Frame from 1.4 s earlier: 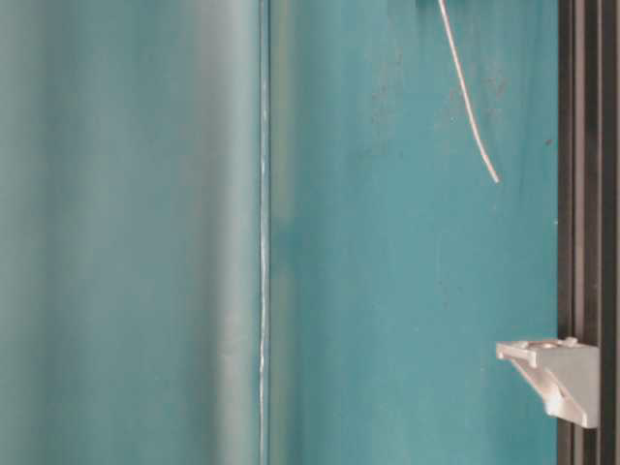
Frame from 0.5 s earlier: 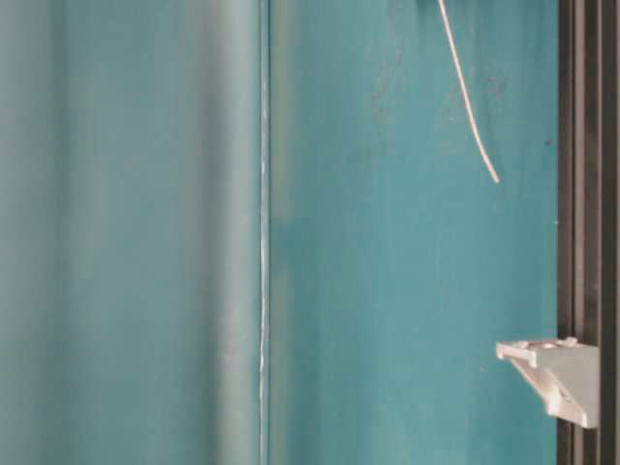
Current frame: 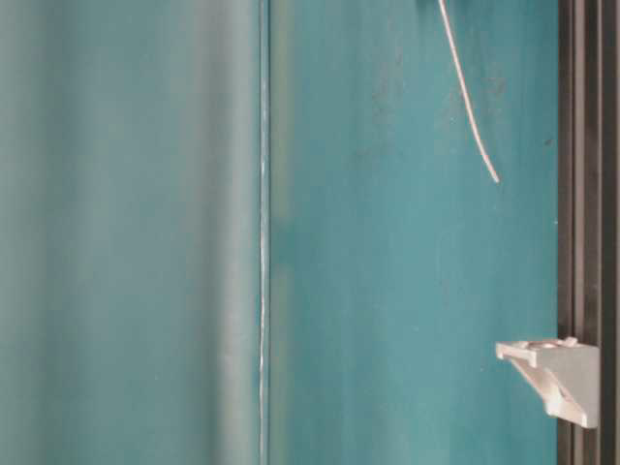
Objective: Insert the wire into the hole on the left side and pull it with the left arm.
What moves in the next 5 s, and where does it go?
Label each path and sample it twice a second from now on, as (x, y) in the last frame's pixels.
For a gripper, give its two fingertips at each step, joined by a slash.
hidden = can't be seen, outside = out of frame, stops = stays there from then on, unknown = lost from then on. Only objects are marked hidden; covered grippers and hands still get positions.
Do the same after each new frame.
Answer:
white wire: (465, 93) (465, 93) (465, 93) (465, 93) (465, 93) (465, 93) (461, 105) (461, 118) (426, 117) (360, 111) (286, 101)
right gripper: outside outside outside (365, 65)/(408, 33) (414, 85)/(463, 61) (424, 85)/(476, 63) (435, 86)/(468, 73) (445, 86)/(459, 80) (413, 79)/(423, 74) (350, 68)/(359, 63) (279, 50)/(287, 45)
left gripper: outside outside outside (247, 448)/(281, 463) (256, 439)/(292, 463) (255, 437)/(291, 463) (254, 436)/(291, 463) (254, 436)/(291, 463) (251, 433)/(287, 462) (245, 426)/(280, 457) (237, 419)/(271, 448)

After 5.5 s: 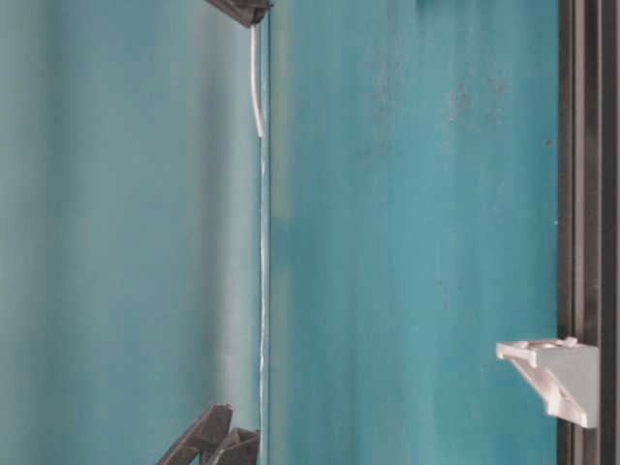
white wire: (254, 79) (236, 58) (330, 80) (408, 116) (468, 126) (495, 159) (535, 175) (521, 165) (509, 155) (531, 162) (552, 169)
right gripper: (249, 25)/(259, 21) (240, 0)/(250, 0) (334, 16)/(343, 12) (413, 49)/(425, 46) (472, 58)/(484, 55) (499, 87)/(512, 84) (539, 102)/(553, 98) (529, 91)/(543, 87) (520, 81)/(533, 77) (539, 88)/(553, 84) (558, 97)/(571, 93)
left gripper: (222, 406)/(250, 430) (240, 450)/(276, 463) (294, 444)/(338, 463) (340, 445)/(393, 463) (399, 424)/(459, 463) (404, 441)/(467, 463) stops

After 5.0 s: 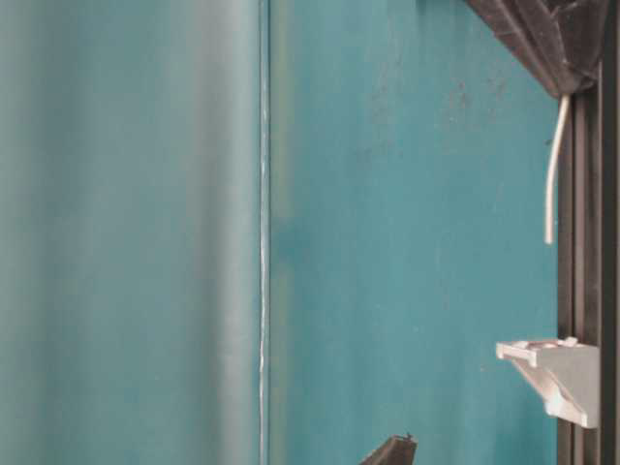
white wire: (552, 169) (548, 190) (544, 212) (542, 258) (544, 271) (549, 289) (553, 322) (548, 367) (544, 375) (534, 387) (526, 395)
right gripper: (558, 96)/(572, 92) (555, 118)/(569, 114) (551, 141)/(566, 137) (548, 185)/(563, 182) (551, 197)/(566, 194) (555, 216)/(570, 213) (558, 249)/(573, 246) (560, 293)/(574, 290) (560, 302)/(574, 299) (560, 318)/(574, 315) (559, 329)/(574, 327)
left gripper: (406, 438)/(469, 463) (406, 437)/(469, 463) (407, 437)/(470, 463) (409, 436)/(472, 463) (409, 436)/(472, 463) (412, 436)/(475, 463) (420, 438)/(484, 463) (437, 435)/(503, 463) (462, 424)/(530, 463) (475, 414)/(544, 463) (478, 410)/(548, 463)

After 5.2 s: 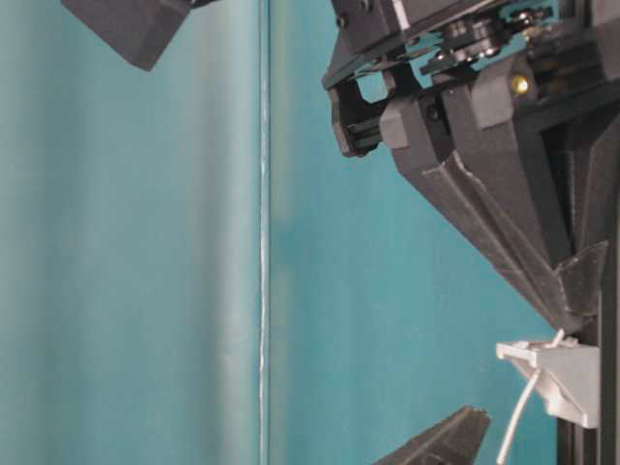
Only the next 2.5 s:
white wire: (525, 396) (525, 396) (524, 393) (522, 385) (523, 378) (533, 377)
right gripper: (559, 330)/(573, 328) (559, 330)/(573, 328) (559, 330)/(573, 328) (550, 325)/(574, 327) (526, 311)/(575, 322) (501, 285)/(578, 298)
left gripper: (480, 410)/(549, 463) (472, 400)/(542, 461) (491, 403)/(537, 443) (506, 420)/(522, 426) (507, 421)/(523, 426) outside

